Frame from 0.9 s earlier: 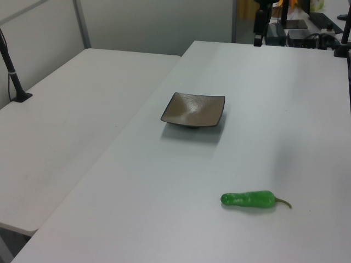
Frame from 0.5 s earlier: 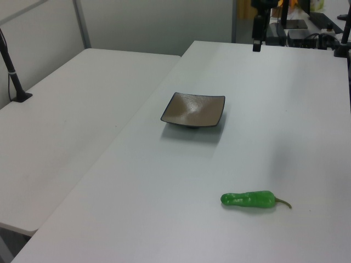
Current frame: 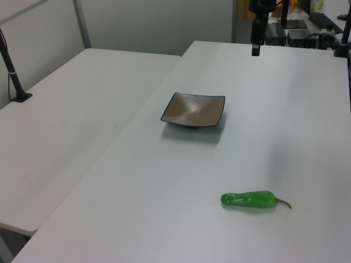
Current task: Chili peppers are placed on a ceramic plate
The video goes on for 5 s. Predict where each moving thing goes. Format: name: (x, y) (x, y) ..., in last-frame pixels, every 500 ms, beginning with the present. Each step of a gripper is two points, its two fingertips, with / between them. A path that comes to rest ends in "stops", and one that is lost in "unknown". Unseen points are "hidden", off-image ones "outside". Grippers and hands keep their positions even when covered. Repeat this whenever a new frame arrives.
green chili pepper: (252, 199) (252, 199) (252, 199) (252, 199) (252, 199) (252, 199) (252, 199) (252, 199) (249, 193) (242, 156) (234, 104)
black two-finger gripper: (256, 55)/(254, 45) (257, 70)/(255, 58) (264, 110)/(260, 95) (261, 151)/(256, 132) (259, 176)/(254, 156) (261, 194)/(255, 174) (258, 205)/(254, 187) (260, 208)/(257, 195) (257, 202)/(255, 192) (250, 165)/(248, 156) (241, 112)/(240, 104)

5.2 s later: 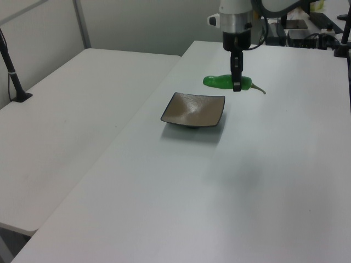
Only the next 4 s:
green chili pepper: (230, 82) (219, 80) (199, 89) (190, 98) (188, 103) (187, 106) stops
black two-finger gripper: (237, 90)/(236, 83) (224, 88)/(224, 81) (203, 98)/(204, 91) (193, 106)/(194, 100) (191, 112)/(192, 105) (190, 114)/(192, 106) (186, 110)/(190, 99) (205, 84)/(207, 74) (246, 47)/(246, 38)

